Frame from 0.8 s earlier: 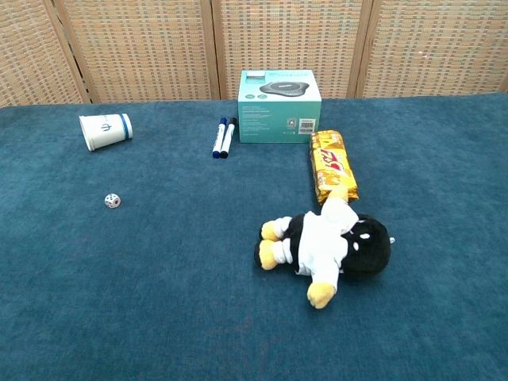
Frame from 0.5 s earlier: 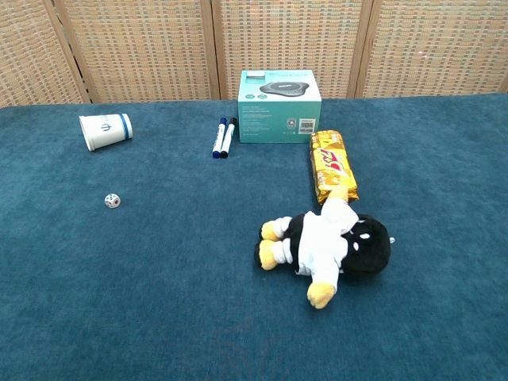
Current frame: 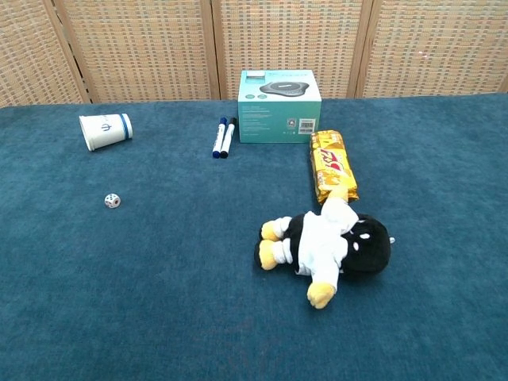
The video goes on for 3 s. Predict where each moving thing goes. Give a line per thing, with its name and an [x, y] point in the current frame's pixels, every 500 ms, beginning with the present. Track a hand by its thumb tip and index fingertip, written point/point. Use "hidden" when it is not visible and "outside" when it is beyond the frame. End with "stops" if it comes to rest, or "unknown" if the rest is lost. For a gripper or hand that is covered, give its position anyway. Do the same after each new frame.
small white die: [113, 201] [113, 201] [113, 201] [112, 201] [113, 174] [127, 138] [163, 212]
five-fingered robot hand: outside outside [102, 204]/[121, 183] [107, 206]/[120, 190] [111, 180]/[117, 168] [112, 120]/[121, 92] [92, 100]/[115, 16]

